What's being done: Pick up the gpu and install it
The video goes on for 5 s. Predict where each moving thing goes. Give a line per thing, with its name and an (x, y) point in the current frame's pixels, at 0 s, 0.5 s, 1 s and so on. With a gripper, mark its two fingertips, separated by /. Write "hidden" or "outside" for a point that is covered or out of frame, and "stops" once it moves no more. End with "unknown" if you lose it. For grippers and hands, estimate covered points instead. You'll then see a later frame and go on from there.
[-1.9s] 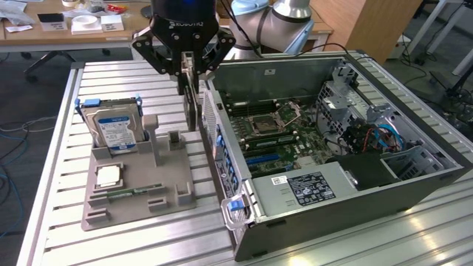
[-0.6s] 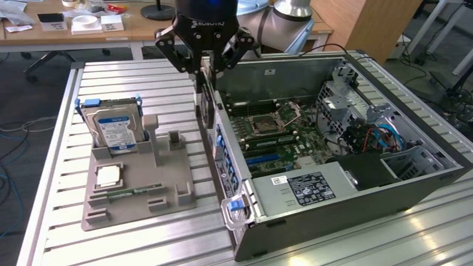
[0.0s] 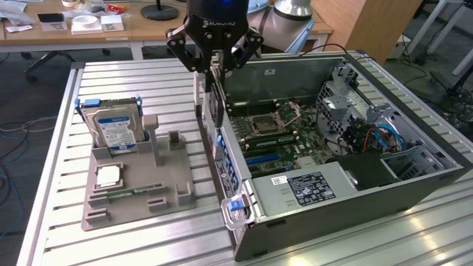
graphics card with black cooler: (217, 94) (224, 93) (231, 91) (239, 91) (246, 90) (252, 89) (259, 88) (266, 87) (272, 86) (279, 85) (284, 83)
black two-finger gripper: (208, 91)/(222, 89) (216, 90)/(229, 88) (223, 89)/(236, 87) (231, 88)/(244, 86) (237, 87)/(250, 85) (244, 87)/(257, 84) (252, 86)/(264, 83) (259, 85)/(270, 83) (266, 85)/(277, 82) (274, 83)/(285, 80) (279, 83)/(290, 80)

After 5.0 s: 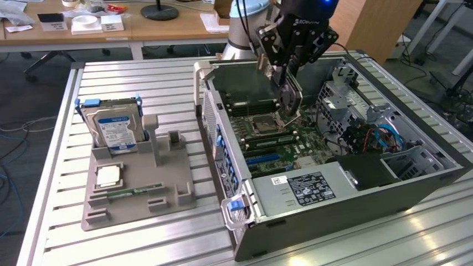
graphics card with black cooler: (284, 83) (288, 83) (292, 82) (294, 81) (295, 80) (297, 80) (297, 80) (299, 79) stops
black two-finger gripper: (279, 83)/(290, 80) (284, 82)/(295, 79) (288, 81)/(299, 78) (289, 81)/(300, 78) (291, 80)/(302, 77) (293, 80)/(304, 77) (293, 80)/(304, 77) (296, 79)/(306, 76) stops

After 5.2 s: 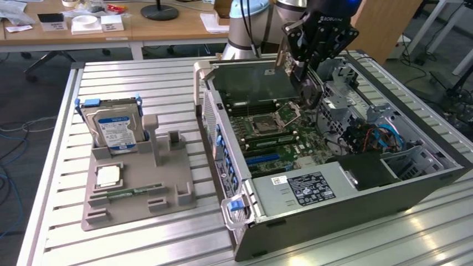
graphics card with black cooler: (302, 77) (308, 74) (315, 73) (322, 72) (328, 70) (334, 69) (339, 68) (342, 67) stops
black two-finger gripper: (299, 78)/(310, 75) (306, 76)/(316, 73) (313, 75)/(323, 72) (321, 74)/(331, 71) (328, 73)/(338, 70) (334, 72)/(343, 69) (339, 72)/(348, 69) (342, 71)/(352, 69) (345, 71)/(354, 68) (347, 71)/(356, 68) (345, 75)/(354, 72)

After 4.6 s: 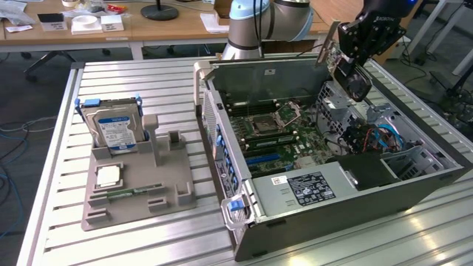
graphics card with black cooler: (346, 67) (344, 71) (343, 73) (342, 75) stops
black two-finger gripper: (347, 72)/(356, 69) (345, 76)/(353, 73) (343, 79)/(352, 76) stops

